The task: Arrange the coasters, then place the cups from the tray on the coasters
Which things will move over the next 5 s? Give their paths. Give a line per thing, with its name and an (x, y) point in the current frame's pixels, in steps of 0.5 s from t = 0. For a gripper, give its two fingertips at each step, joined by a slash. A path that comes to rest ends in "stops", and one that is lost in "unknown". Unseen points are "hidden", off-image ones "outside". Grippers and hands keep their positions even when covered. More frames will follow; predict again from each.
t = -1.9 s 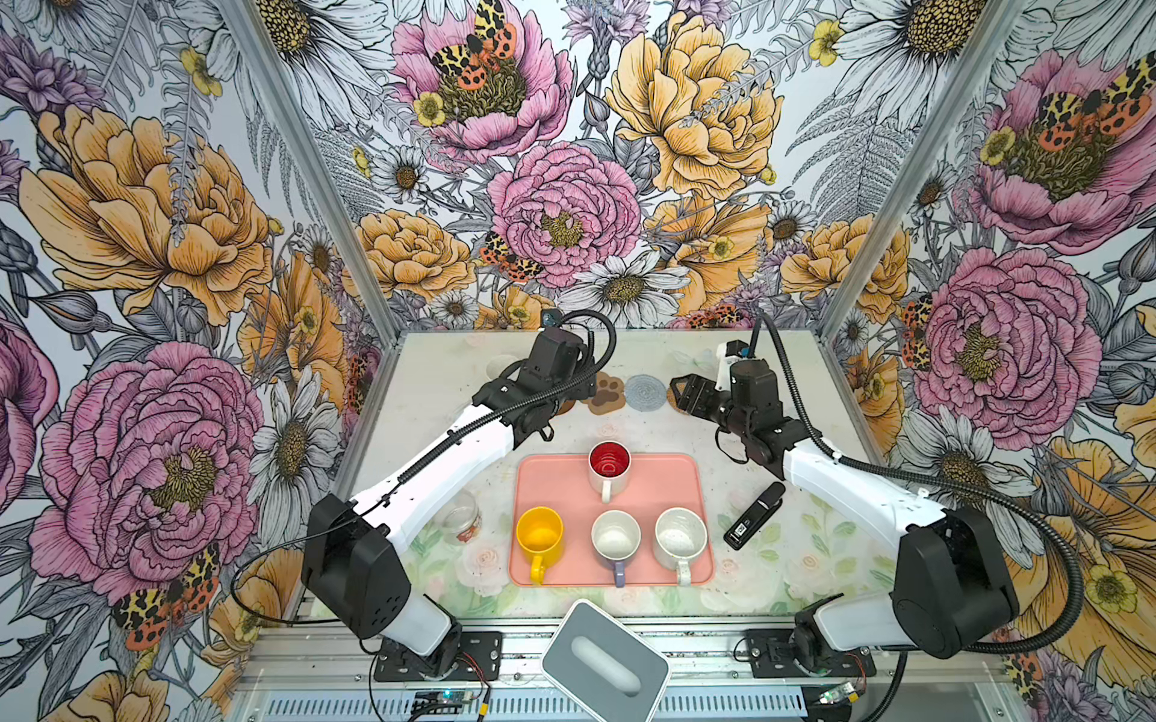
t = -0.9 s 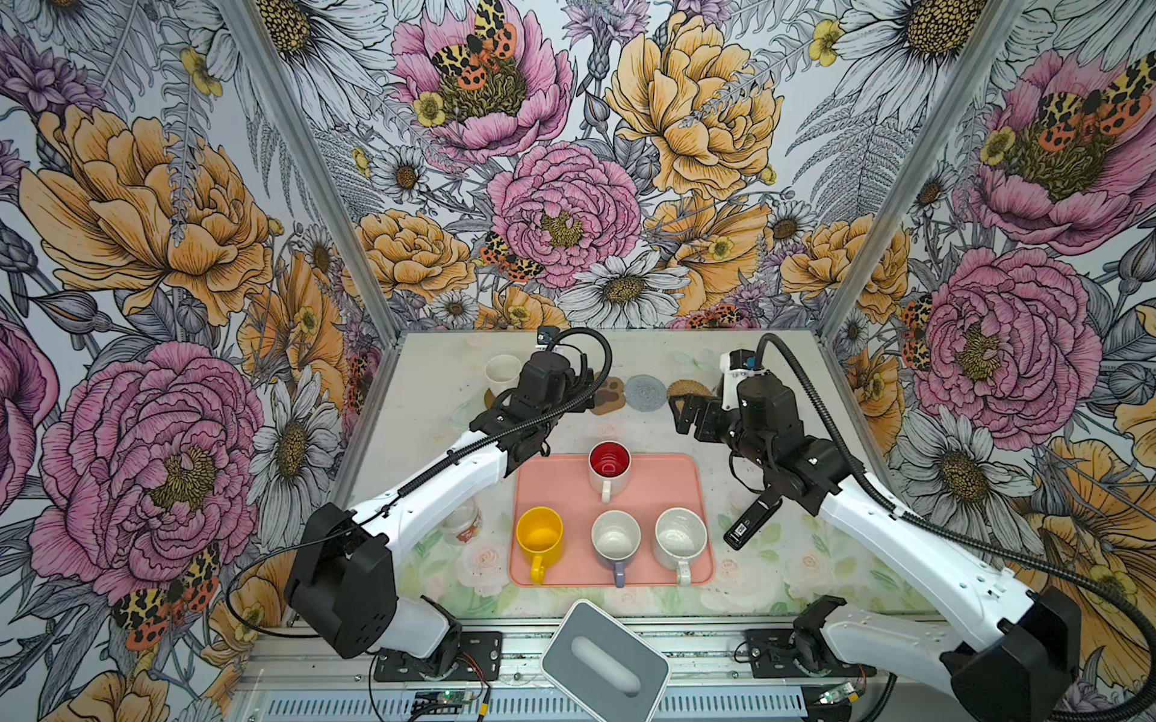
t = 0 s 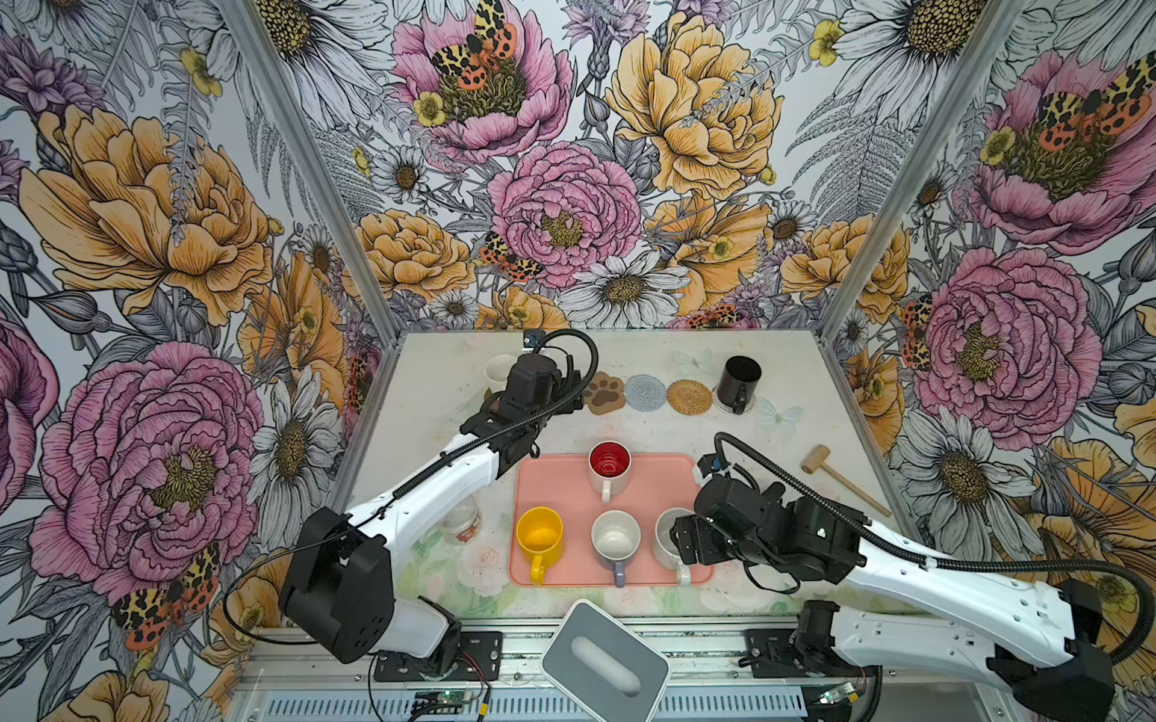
right gripper: (683, 558)/(672, 531) (681, 571)/(684, 553) (678, 578)/(692, 570) (674, 575)/(693, 572) (674, 574)/(691, 572) (676, 573)/(688, 571) (677, 572)/(686, 570) stops

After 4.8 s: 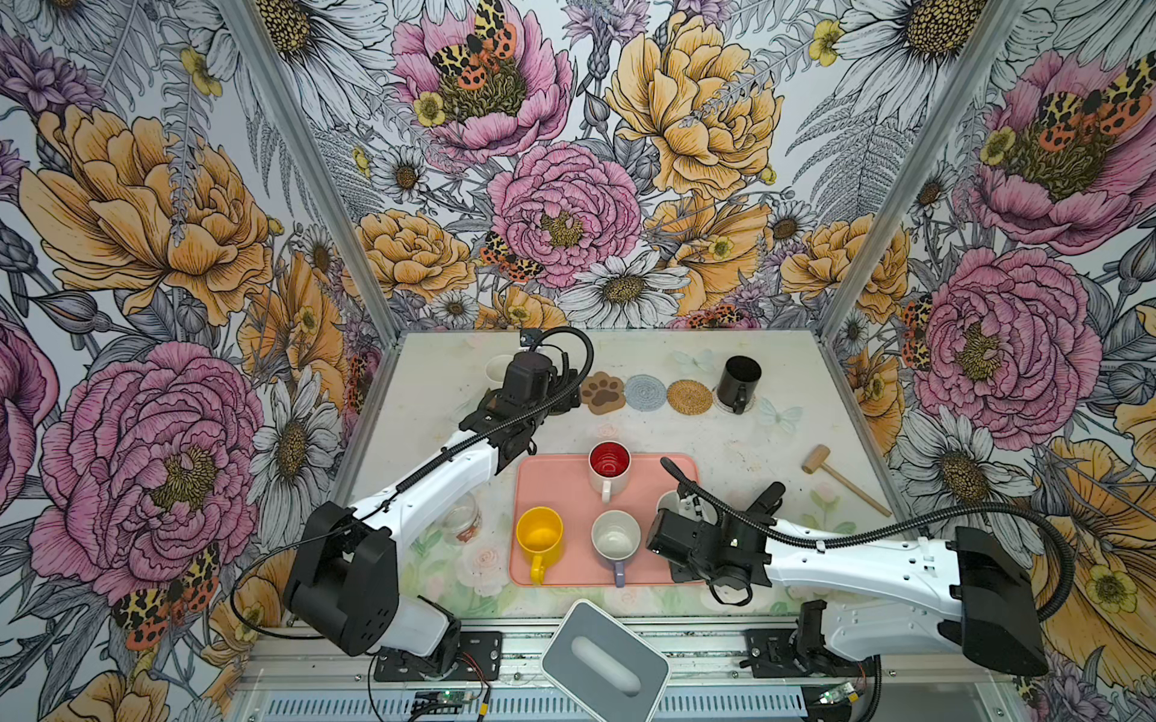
white mug: (677, 523) (679, 523) (680, 523) (681, 523) (683, 520) (682, 518) (681, 510) (681, 502) (682, 491) (686, 468) (693, 430)
right gripper: (677, 563)/(686, 561) (677, 563)/(686, 561) (677, 562)/(686, 560) (677, 561)/(686, 560) (679, 558)/(688, 556) (678, 557)/(687, 555) (677, 550)/(686, 548) (677, 541)/(686, 540) (678, 530)/(687, 529) (682, 507)/(691, 505) (686, 466)/(695, 464)

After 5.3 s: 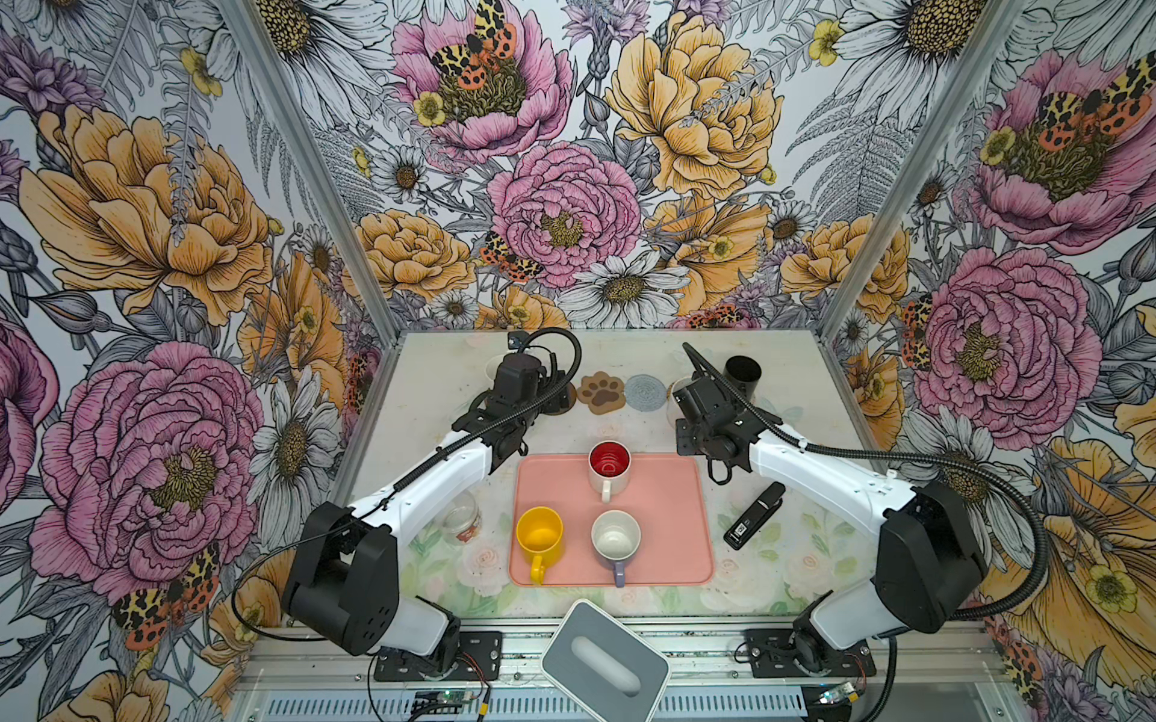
white mug: (695, 403) (695, 379) (697, 370) (699, 375) stops
left gripper: (567, 404)/(551, 401) (564, 403)/(547, 399) (565, 404)/(549, 401) (567, 404)/(551, 401) (567, 404)/(551, 401) (567, 404)/(551, 401) (567, 404)/(551, 401) (562, 403)/(546, 399) (564, 419)/(547, 413) (562, 478)/(544, 473) (551, 536)/(529, 532)
right gripper: (686, 437)/(695, 435) (688, 410)/(697, 408) (690, 397)/(699, 395) (690, 401)/(699, 399) (690, 402)/(699, 400) (690, 403)/(699, 401) (686, 403)/(703, 401) (677, 395)/(685, 375) (657, 388)/(657, 368) (657, 408)/(657, 386) (661, 406)/(661, 384)

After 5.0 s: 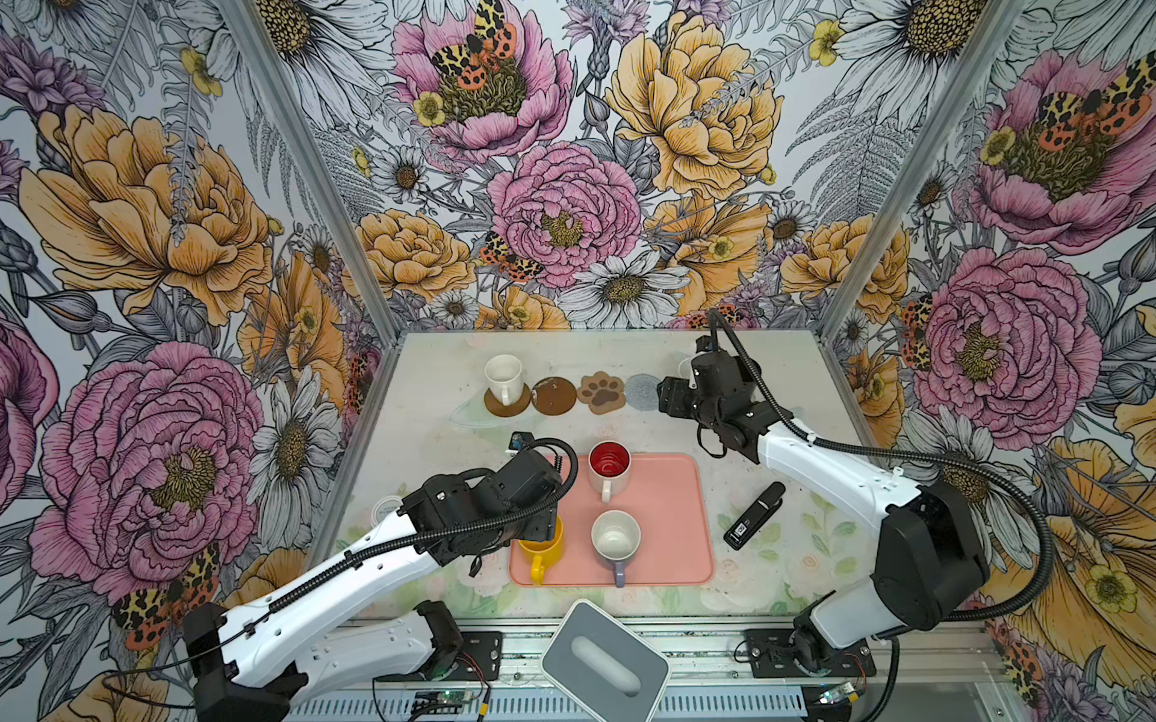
yellow mug: (538, 536) (538, 536) hidden hidden (546, 534) (547, 532) (547, 532) (548, 530) (552, 521) (557, 499) (558, 480)
left gripper: (551, 536)/(529, 532) (549, 567)/(526, 565) (549, 573)/(527, 571) (549, 575)/(528, 573) (548, 573)/(533, 571) (547, 570)/(538, 569) (547, 570)/(538, 568) (548, 567)/(539, 566) (553, 556)/(544, 555) (559, 533)/(550, 532) (560, 514)/(551, 513)

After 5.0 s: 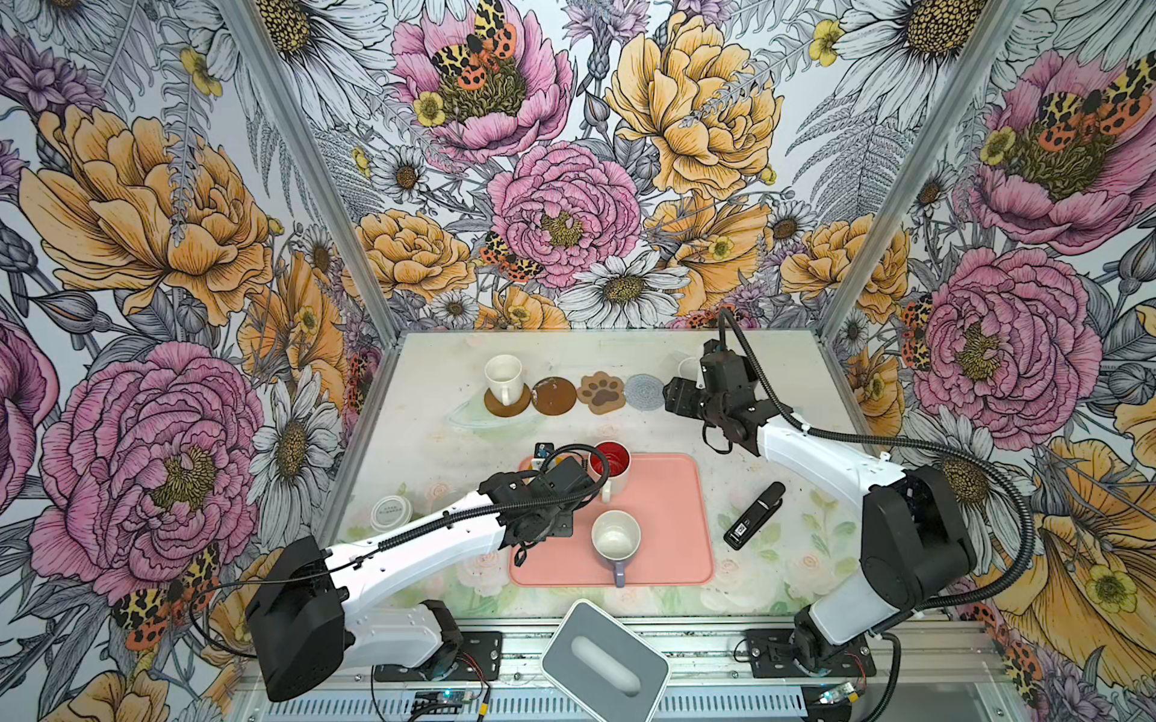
yellow mug: (558, 480) (558, 473) (549, 451) (544, 410) (551, 386) hidden hidden hidden hidden hidden hidden
left gripper: (560, 514)/(551, 513) (562, 507)/(553, 505) (556, 486)/(547, 484) (555, 440)/(546, 439) (561, 413)/(552, 412) (565, 393)/(556, 392) stops

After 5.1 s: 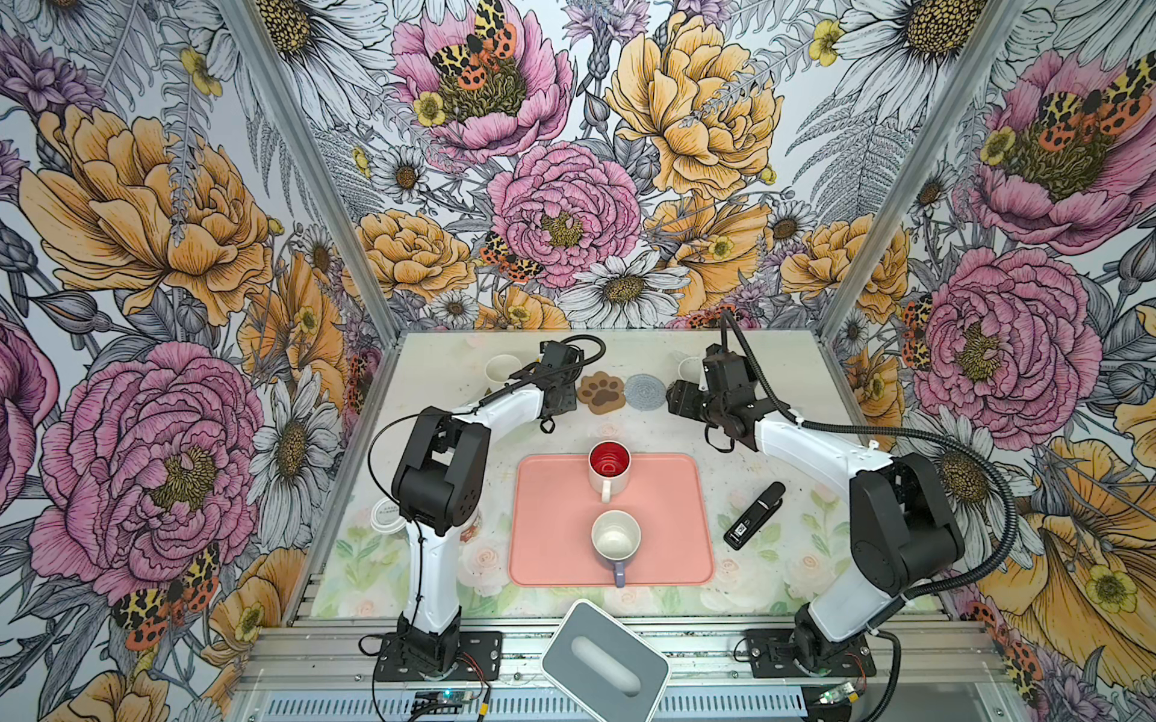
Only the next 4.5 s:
right gripper: (668, 406)/(668, 386) (668, 406)/(668, 386) (668, 406)/(668, 386) (667, 406)/(667, 386) (661, 418)/(656, 395) (654, 482)/(637, 452) (643, 521)/(631, 494) (633, 559)/(626, 535) (623, 589)/(622, 570) (616, 586)/(627, 575)

